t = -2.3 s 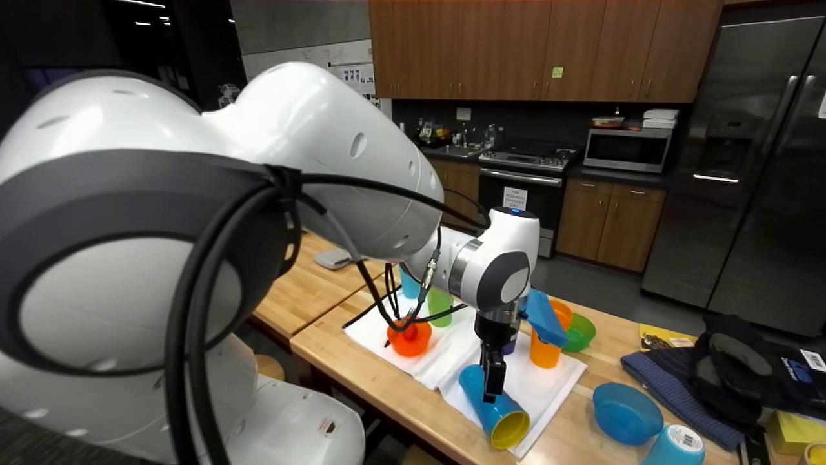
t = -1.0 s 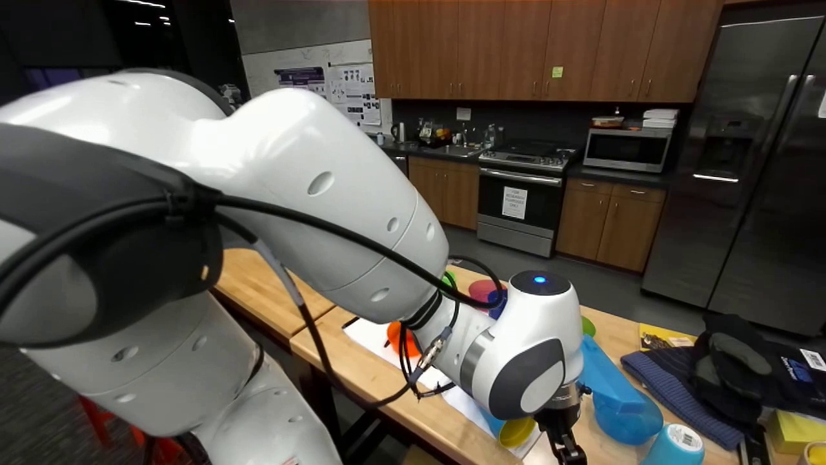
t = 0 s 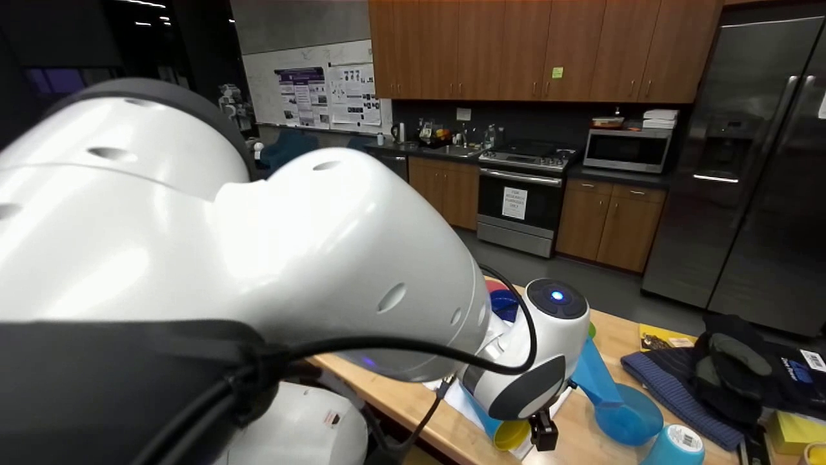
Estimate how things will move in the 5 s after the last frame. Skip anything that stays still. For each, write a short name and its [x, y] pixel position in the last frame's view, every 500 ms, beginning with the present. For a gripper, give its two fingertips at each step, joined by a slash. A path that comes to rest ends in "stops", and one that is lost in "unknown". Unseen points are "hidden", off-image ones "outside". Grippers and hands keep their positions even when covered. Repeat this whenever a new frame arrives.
blue cup with yellow interior: [494, 404] [490, 406] [486, 397] [482, 392] [483, 390] [485, 387] [485, 386] [485, 386] [485, 386] [485, 386] hidden
gripper: [523, 393]/[538, 441] [510, 375]/[521, 420] [505, 381]/[510, 406] [507, 384]/[508, 396] [509, 380]/[510, 392] [520, 351]/[524, 363] [520, 331]/[526, 344] [516, 334]/[528, 360] [516, 365]/[535, 408] [513, 387]/[541, 429] [507, 372]/[535, 412]

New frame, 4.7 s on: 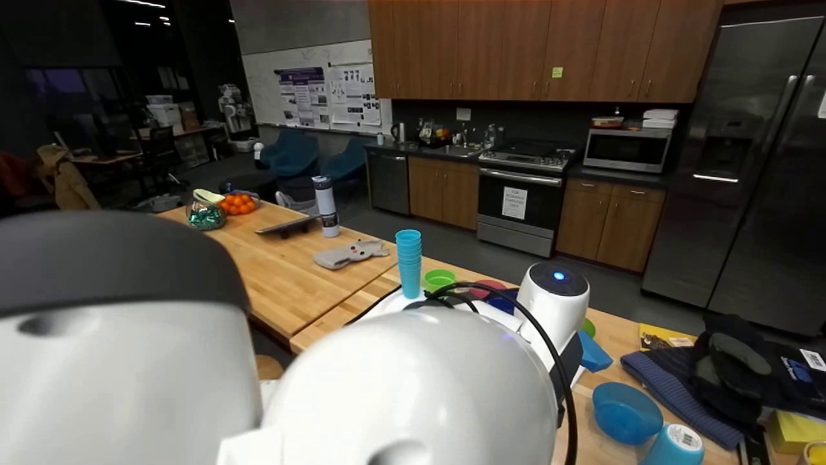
gripper: [510, 384]/[538, 425] [508, 373]/[535, 413] [509, 380]/[538, 421] [510, 391]/[543, 430] [509, 393]/[541, 433] [492, 333]/[513, 368] [488, 318]/[507, 350] [490, 320]/[509, 352] [490, 330]/[510, 364] [497, 329]/[518, 363] [490, 295]/[510, 323]

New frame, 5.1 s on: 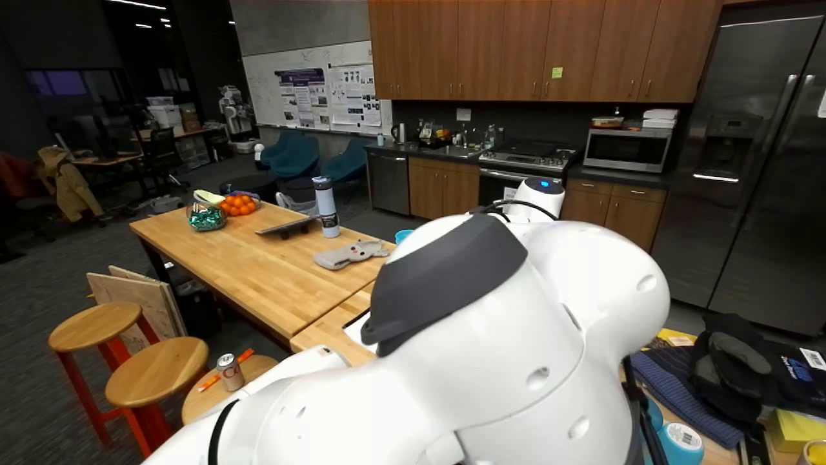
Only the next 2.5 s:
gripper: [488, 287]/[508, 313] [487, 257]/[506, 277] [483, 240]/[494, 249] [481, 234]/[492, 243] stops

